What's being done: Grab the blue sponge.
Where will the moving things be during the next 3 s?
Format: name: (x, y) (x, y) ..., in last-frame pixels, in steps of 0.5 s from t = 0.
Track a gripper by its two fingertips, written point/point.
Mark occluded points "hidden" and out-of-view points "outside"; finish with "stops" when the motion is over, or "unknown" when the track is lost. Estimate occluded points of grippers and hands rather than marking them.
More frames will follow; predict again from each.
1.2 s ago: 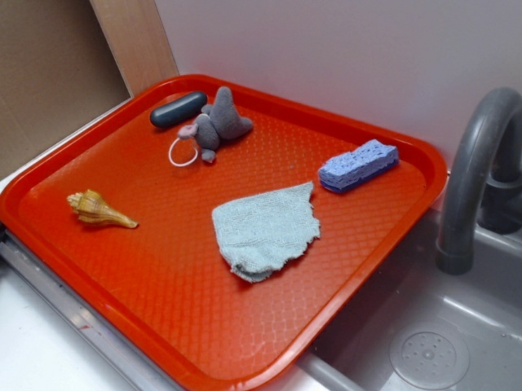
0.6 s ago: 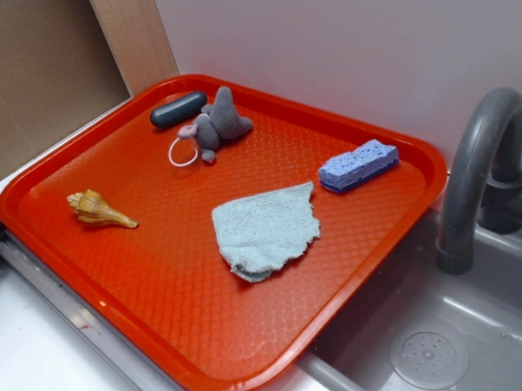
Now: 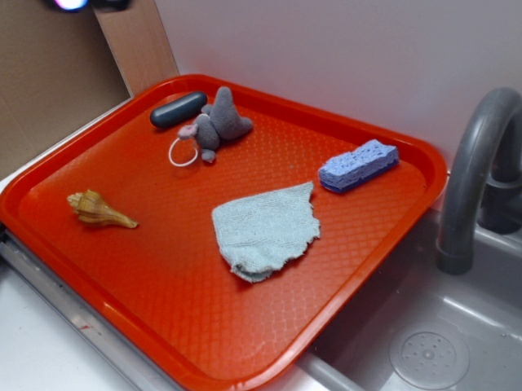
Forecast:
blue sponge: (359, 166) (359, 166) (359, 166) (358, 166) (356, 165) (288, 103) (229, 36)
robot's right gripper: (93, 14)/(131, 11) (246, 58)/(292, 63) (293, 125)/(337, 140) (327, 157)/(369, 180) (336, 170)/(366, 189) (290, 131)/(311, 140) outside

